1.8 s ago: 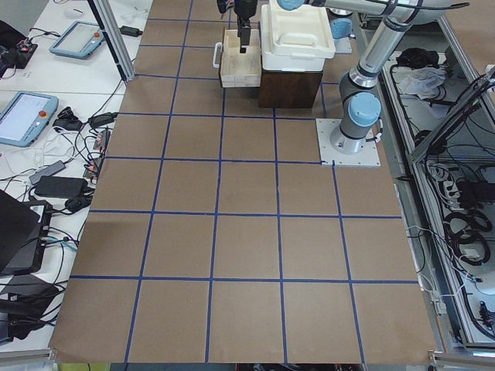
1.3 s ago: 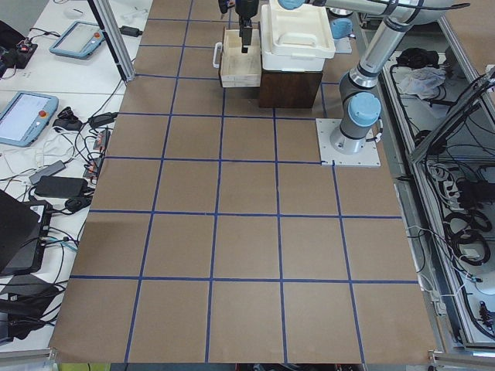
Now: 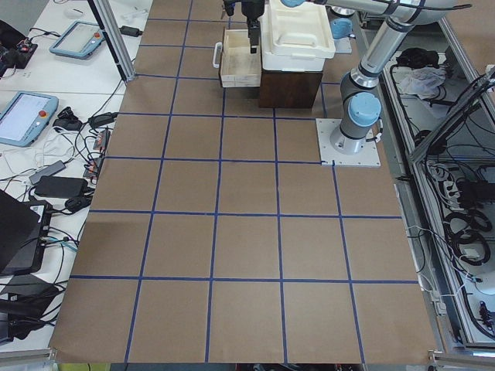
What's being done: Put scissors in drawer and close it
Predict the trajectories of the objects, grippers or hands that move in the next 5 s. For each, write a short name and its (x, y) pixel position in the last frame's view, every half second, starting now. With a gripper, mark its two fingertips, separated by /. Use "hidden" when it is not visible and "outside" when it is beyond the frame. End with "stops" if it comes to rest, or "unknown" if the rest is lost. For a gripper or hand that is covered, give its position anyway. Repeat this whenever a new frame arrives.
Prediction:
robot's left gripper: (253, 54)/(251, 40) (253, 53)/(250, 38) (252, 52)/(249, 37) (242, 49)/(239, 34) (240, 48)/(237, 33) (244, 47)/(242, 31) stops
robot's right gripper: outside outside outside outside outside outside (234, 4)/(220, 4) (233, 7)/(219, 6) (232, 8)/(219, 7) (230, 9)/(220, 8) (230, 9)/(224, 9)

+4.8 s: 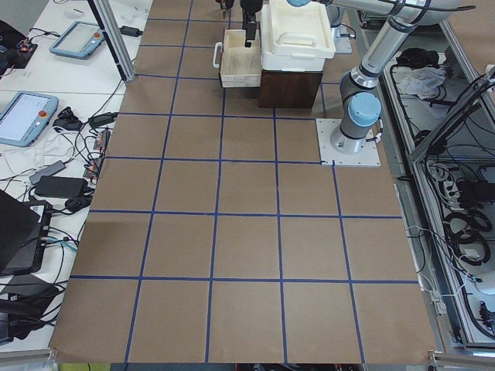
orange and grey scissors: hidden hidden hidden hidden hidden hidden (230, 14) (232, 24) (236, 37) (239, 49) (240, 52)
robot's left gripper: (247, 48)/(245, 32) (246, 49)/(244, 34) (246, 50)/(243, 35) (246, 51)/(243, 36) (245, 52)/(242, 36) (245, 53)/(242, 38) (241, 54)/(239, 38) (237, 51)/(234, 35) (239, 50)/(236, 34) (241, 50)/(238, 34) (242, 48)/(240, 32)
robot's right gripper: (229, 9)/(223, 9) (230, 8)/(225, 8) (227, 1)/(221, 1) outside outside outside (228, 15)/(222, 13) (238, 37)/(231, 35) (242, 47)/(236, 46) (244, 51)/(237, 50) (245, 53)/(238, 52)

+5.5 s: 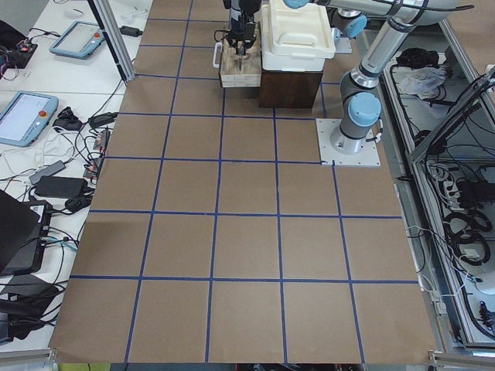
robot's left gripper: (246, 47)/(243, 31) (248, 47)/(245, 31) (251, 48)/(248, 31) (252, 48)/(248, 32) (251, 48)/(248, 32) (251, 51)/(244, 35) (249, 49)/(235, 36) (243, 43)/(226, 35) (240, 42)/(224, 34) (220, 45)/(206, 34) (205, 53)/(200, 39)
robot's right gripper: (245, 55)/(239, 54) (246, 57)/(238, 56) (246, 50)/(228, 47) (238, 26)/(220, 22) (233, 5)/outside outside outside outside outside stops

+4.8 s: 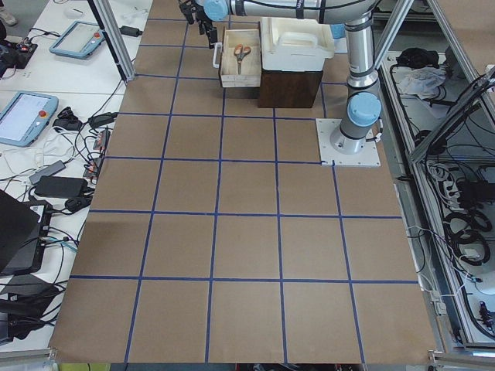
wooden drawer with white handle: (241, 58) (241, 58) (241, 58) (241, 58) (241, 58) (241, 58) (244, 59) (251, 58) (259, 58) (266, 58) (271, 58)
robot's left gripper: (212, 49)/(203, 36) (203, 60)/(201, 46) (205, 70)/(207, 57) (206, 75)/(208, 62) (209, 77)/(210, 64) (213, 78)/(213, 65) (218, 77)/(218, 63) (224, 68)/(223, 54) (231, 63)/(230, 50) (238, 60)/(237, 47) (240, 59)/(238, 45)

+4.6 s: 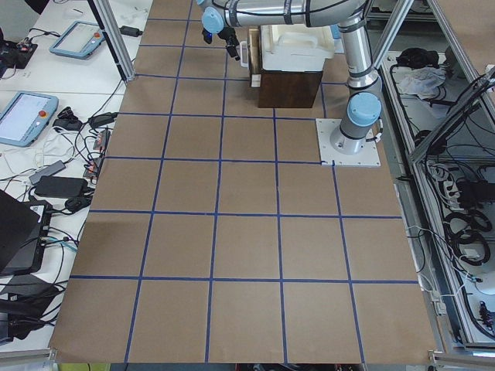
robot's left gripper: (239, 60)/(238, 47) (240, 59)/(239, 45) (244, 61)/(243, 48) (249, 60)/(248, 47) (251, 60)/(250, 47) (253, 58)/(253, 46) (250, 59)/(249, 46) (231, 53)/(232, 38) (222, 42)/(223, 27) (225, 44)/(225, 29) (227, 44)/(227, 29)

